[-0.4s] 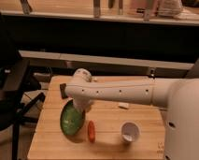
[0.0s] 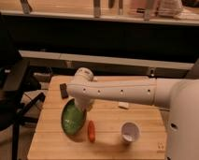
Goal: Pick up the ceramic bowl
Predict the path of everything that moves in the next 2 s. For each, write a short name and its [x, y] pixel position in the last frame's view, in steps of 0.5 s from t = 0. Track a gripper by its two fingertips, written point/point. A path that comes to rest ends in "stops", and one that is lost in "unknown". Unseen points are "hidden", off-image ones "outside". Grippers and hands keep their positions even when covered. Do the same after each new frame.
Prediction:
green ceramic bowl: [74, 117] [76, 115] [76, 112] [78, 110] [80, 107]
robot's right gripper: [88, 112]/[86, 112] [89, 110]/[88, 111] [90, 108]/[89, 108] [92, 106]/[91, 106] [94, 104]/[92, 104]

